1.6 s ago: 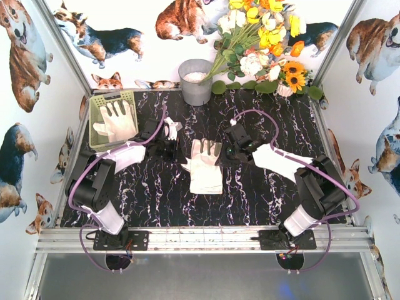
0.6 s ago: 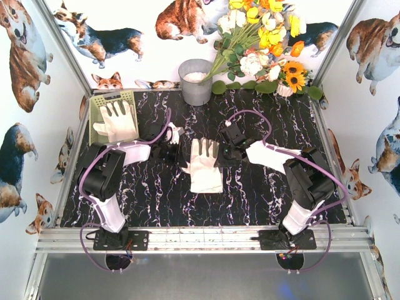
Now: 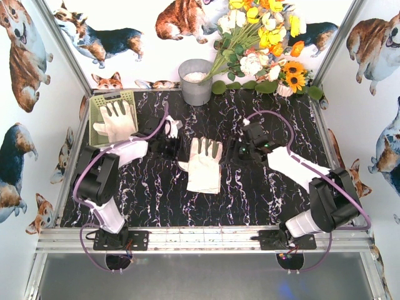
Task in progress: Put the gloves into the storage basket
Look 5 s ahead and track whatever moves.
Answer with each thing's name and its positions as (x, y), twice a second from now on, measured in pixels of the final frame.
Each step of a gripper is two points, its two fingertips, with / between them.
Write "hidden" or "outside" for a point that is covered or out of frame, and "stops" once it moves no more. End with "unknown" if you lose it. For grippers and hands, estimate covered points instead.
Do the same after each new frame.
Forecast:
white work glove with green fingers: (204, 166) (204, 166) (204, 165) (205, 164) (206, 162) (210, 148) (206, 121) (204, 108) (201, 105) (199, 106) (197, 108)
robot's left gripper: (183, 160)/(188, 160) (187, 161)/(190, 161) (190, 169)/(192, 169) (190, 170)/(191, 169) (182, 161)/(188, 160) (174, 139)/(183, 135) (179, 125)/(184, 116) (186, 115)/(185, 106) (192, 105)/(185, 97) (194, 107)/(192, 103) (197, 107)/(197, 105)
robot's right gripper: (220, 163)/(228, 166) (218, 168)/(226, 173) (214, 167)/(221, 172) (210, 167)/(215, 171) (212, 167)/(213, 167) (214, 149)/(215, 149) (212, 121)/(212, 121) (209, 107)/(209, 107) (207, 105)/(207, 105) (204, 108)/(204, 108) (203, 112)/(203, 112)

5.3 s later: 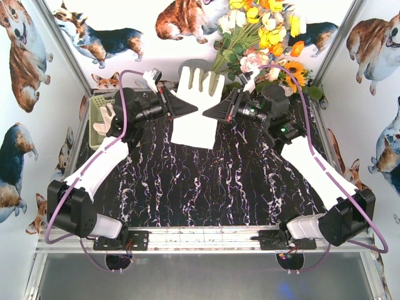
white work glove with green fingers: (196, 109) (179, 107) (140, 105) (120, 114) (120, 117) (120, 119) (119, 120) stops
robot's left gripper: (198, 108)/(198, 108) (184, 105)/(184, 105) (140, 104)/(140, 103) (120, 109)/(120, 109) (122, 116)/(123, 116) (119, 119)/(119, 118) (116, 122)/(117, 122) (110, 126)/(116, 121) (106, 129)/(109, 127) (109, 134)/(109, 133) (98, 131)/(112, 122)
robot's right gripper: (204, 114)/(204, 114) (212, 113)/(223, 120) (218, 122)/(231, 128) (218, 124)/(232, 129) (217, 124)/(230, 130) (217, 122)/(230, 129) (217, 122)/(230, 130) (217, 122)/(230, 129) (217, 120)/(229, 128) (217, 120)/(229, 127) (227, 123)/(243, 129)

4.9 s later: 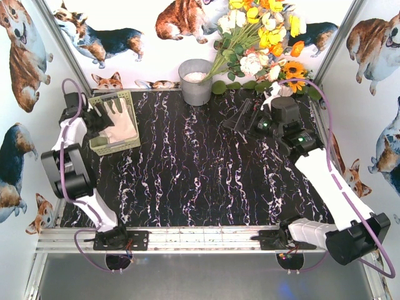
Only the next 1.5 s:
robot's left gripper: (101, 133)/(113, 125) (76, 122)/(97, 113) (99, 161)/(119, 154) (124, 148)/(144, 149)
robot's right gripper: (224, 123)/(240, 129) (257, 118)/(277, 125) (271, 158)/(293, 161) (261, 155)/(282, 154)

